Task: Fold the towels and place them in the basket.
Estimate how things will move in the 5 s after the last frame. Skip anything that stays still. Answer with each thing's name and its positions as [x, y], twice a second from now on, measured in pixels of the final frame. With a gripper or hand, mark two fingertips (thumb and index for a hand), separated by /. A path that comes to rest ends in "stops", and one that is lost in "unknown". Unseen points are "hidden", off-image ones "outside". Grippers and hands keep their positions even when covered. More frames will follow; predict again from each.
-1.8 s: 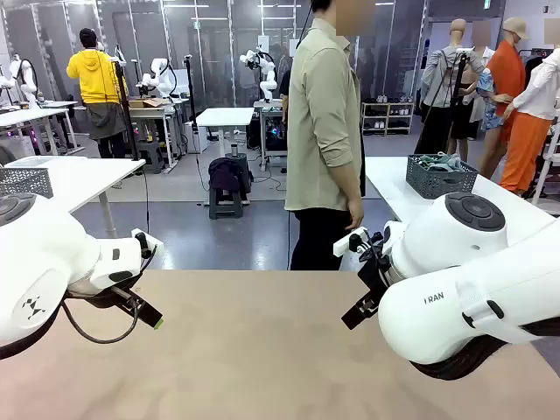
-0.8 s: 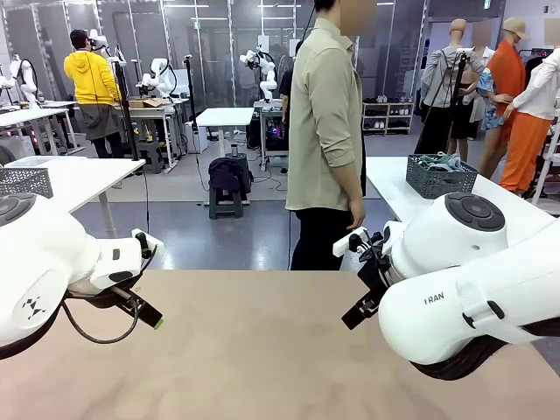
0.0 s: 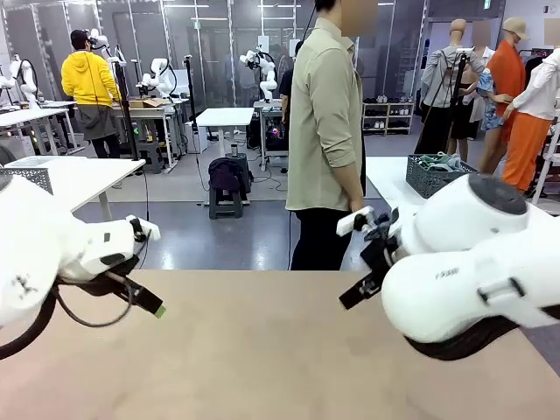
dark grey perforated basket: [442, 177] [442, 177] [442, 177] [442, 177] [442, 177] [442, 177] [442, 177] [442, 173] [440, 157] [439, 140] [438, 124]
green towel with loop: [432, 165] [432, 165] [432, 165] [432, 165] [432, 165] [432, 165] [432, 165] [432, 162] [429, 148] [426, 133] [424, 119]
green towel: [434, 166] hidden hidden hidden [434, 166] [434, 166] [434, 166] [433, 163] [430, 149] [426, 135] [422, 121]
blue-grey towel: [446, 164] hidden hidden hidden [446, 164] [446, 164] [446, 164] [445, 161] [437, 146] [429, 131] [421, 116]
human hand on the left: [360, 224]/[349, 229] [359, 224]/[347, 229] [356, 222]/[345, 228] [353, 221]/[343, 226] [353, 216]/[342, 221] [355, 205]/[344, 211] [385, 193]/[376, 201] [425, 178]/[419, 187] [430, 158]/[428, 166] [435, 138]/[437, 145] [441, 117]/[445, 123]
robot's left gripper: [160, 315]/[131, 298] [118, 256]/[96, 252] [52, 240]/[38, 245] [14, 230]/[11, 253] [14, 235]/[11, 260] [13, 235]/[10, 260] outside outside outside outside outside
robot's right gripper: [375, 287]/[344, 306] [413, 232]/[382, 239] [484, 253]/[466, 248] [553, 283]/outside [547, 290]/[554, 274] [553, 292]/[558, 275] outside outside outside outside outside

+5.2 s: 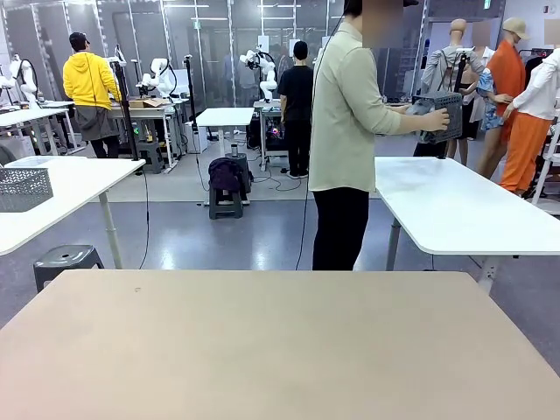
dark grey perforated basket: [437, 117] [439, 108] [440, 123] [469, 157] [498, 191] [515, 208] stops
green towel with loop: [423, 114] [398, 156] [402, 154] [402, 154] [402, 154] [402, 154] [402, 154] [402, 154] [402, 154] [402, 154] [407, 147]
green towel: [421, 115] [388, 158] [388, 158] [388, 158] [388, 158] hidden hidden [388, 158] stops
light grey towel: [420, 108] [406, 168] stops
blue-grey towel: [417, 110] [383, 165] [383, 165] hidden hidden hidden hidden hidden hidden [383, 165] [383, 165]
human hand on the left: [443, 109]/[449, 115] [444, 102]/[450, 108] [442, 111]/[451, 118] [389, 169]/[391, 176] [336, 226]/[331, 234] [330, 242]/[324, 249] [336, 234]/[330, 241] [349, 230]/[342, 237] [376, 221]/[368, 229] [389, 210]/[380, 218] [386, 208]/[377, 216]
human hand on the right: [411, 105]/[417, 110] [412, 101]/[417, 106] [423, 105]/[427, 109] [450, 135]/[457, 138] [477, 164]/[487, 167] [497, 180]/[508, 182] [460, 182]/[471, 181] [410, 178]/[417, 176] [395, 165]/[402, 163] [398, 144]/[405, 141] [406, 139]/[414, 137]

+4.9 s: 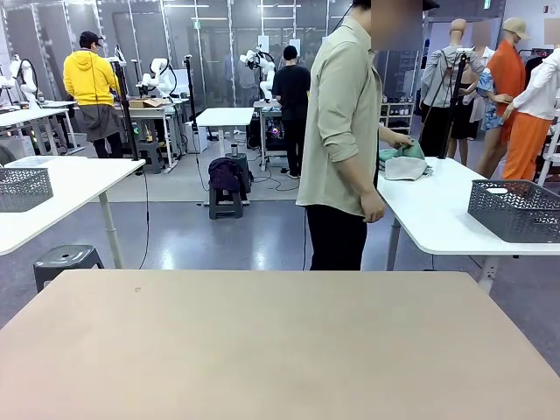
green towel with loop: [403, 152] [420, 125] [408, 129] [358, 168] [315, 191] [271, 213] [257, 254] [263, 306] [268, 348] stops
human hand on the left: [382, 213]/[373, 221] [401, 184]/[394, 194] [403, 156]/[399, 168] [359, 145]/[358, 158] [282, 158]/[283, 171] [205, 171]/[208, 184] [183, 203]/[187, 217] [198, 249]/[201, 264] [210, 281]/[212, 296] [208, 258]/[208, 269] [233, 252]/[230, 262]
human hand on the right: [405, 145]/[413, 144] [409, 113]/[417, 110] [405, 114]/[413, 113] [384, 149]/[390, 155] [360, 160]/[360, 169] [335, 171]/[330, 183] [327, 203]/[320, 217] [330, 250]/[324, 265] [335, 280]/[332, 295] [350, 246]/[355, 257] [355, 217]/[364, 226]

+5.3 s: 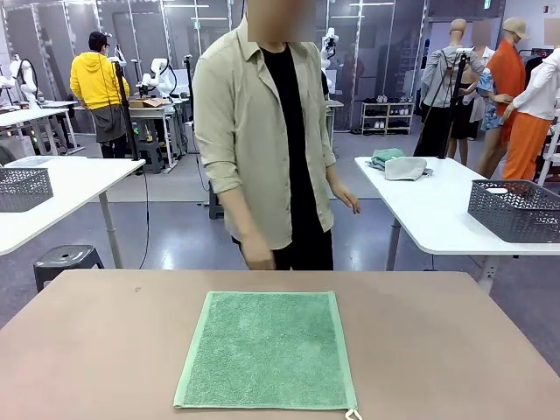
green towel: [388, 158] [388, 158] [389, 156] [392, 149] [395, 142] hidden hidden [404, 162] [424, 154] [445, 160] [427, 195]
human hand on the left: [272, 264]/[268, 276] [318, 242]/[309, 250] [350, 226]/[339, 233] [362, 219]/[352, 227] [374, 212]/[364, 220] [389, 176]/[386, 184] [407, 132]/[412, 138] [430, 130]/[434, 137] [453, 121]/[454, 130] [447, 131]/[446, 142] [423, 176]/[415, 188]
human hand on the right: [349, 206]/[355, 213] [367, 176]/[373, 178] [380, 153]/[387, 152] [388, 140]/[395, 138] [396, 127]/[402, 124] [396, 123]/[403, 121] [393, 125]/[400, 123] outside [420, 113]/[425, 117] [430, 104]/[434, 108] outside
robot's left gripper: outside outside/[7, 119] [48, 213]/[84, 178] [28, 237]/[72, 197] [29, 236]/[73, 196] [53, 259]/[90, 217] [119, 346]/[142, 297] [145, 406]/[165, 357] outside/[178, 379] outside/[183, 380] outside/[183, 380]
robot's right gripper: outside [546, 115]/[547, 122] [456, 176]/[494, 211] [459, 216]/[505, 258] [459, 212]/[505, 253] [429, 242]/[461, 286] [393, 320]/[410, 372] [364, 354]/[373, 403] [348, 381]/outside [343, 392]/outside [343, 392]/outside

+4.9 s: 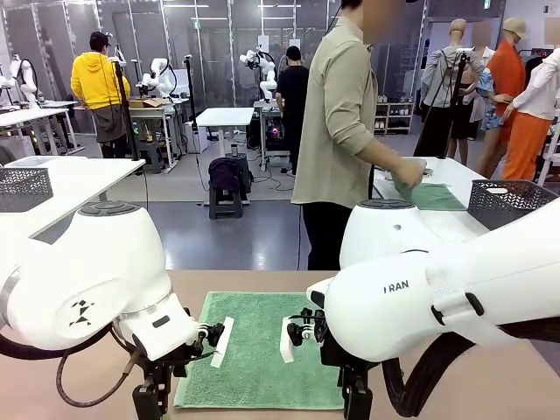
green towel: [428, 195] [422, 194] [416, 192] [413, 192] [412, 193] [412, 192] [411, 187] [406, 184] [405, 186] [406, 188] [408, 191]
human hand on the left: [421, 175]/[413, 187] [432, 180]/[425, 191] [442, 184]/[437, 195] [446, 193]/[441, 202] [437, 202]/[432, 210] [429, 195]/[423, 203] [426, 176]/[418, 186] [412, 170]/[407, 179] [408, 176]/[402, 183] stops
robot's left gripper: outside/[183, 380] outside/[185, 380] outside/[188, 380] outside/[184, 381] outside/[185, 385] [176, 418]/[186, 383] [176, 414]/[185, 384] [176, 409]/[182, 387] [179, 397]/[179, 397] [179, 401]/[180, 397] [177, 394]/[178, 391]
robot's right gripper: [343, 392]/outside [348, 388]/outside [349, 399]/outside [349, 399]/outside [345, 397]/outside [342, 388]/outside [345, 394]/outside [346, 405]/[347, 418] [345, 406]/[345, 411] [345, 406]/[345, 411] [343, 398]/[344, 403]

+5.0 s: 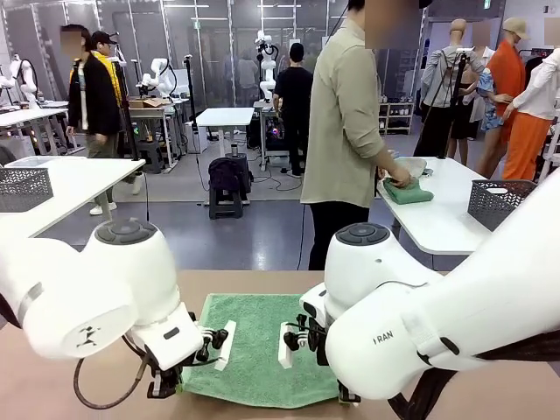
green towel with loop: [264, 349] [260, 339] [260, 339] [260, 338] [261, 336] [262, 333] [263, 330] [264, 328] [264, 325] [263, 320] [263, 319]
green towel: [408, 191] [428, 195] [457, 212] [456, 224] hidden hidden [455, 227] stops
human hand on the left: [410, 179]/[403, 187] [439, 177]/[433, 187] [466, 190]/[462, 198] [454, 206]/[448, 214] [442, 202]/[438, 211] outside outside outside outside [379, 238]/[369, 246] outside
human hand on the right: [380, 175]/[384, 178] [382, 177]/[379, 184] outside outside outside outside outside outside outside outside [379, 154]/[386, 151]
robot's left gripper: [177, 394]/[178, 391] [162, 372]/[163, 369] [162, 373]/[163, 370] [165, 360]/[166, 357] [172, 335]/[173, 332] [178, 310]/[179, 307] [188, 300]/[189, 297] [189, 300]/[189, 298] [196, 290]/[197, 288] [198, 291]/[198, 289] [196, 296]/[196, 294]
robot's right gripper: [343, 398]/[344, 403] [348, 374]/[348, 379] [348, 375]/[348, 379] [347, 365]/[348, 369] [338, 326]/[338, 330] [331, 309]/[332, 312] [331, 303]/[331, 306] [330, 304]/[331, 307] [326, 297]/[327, 300] stops

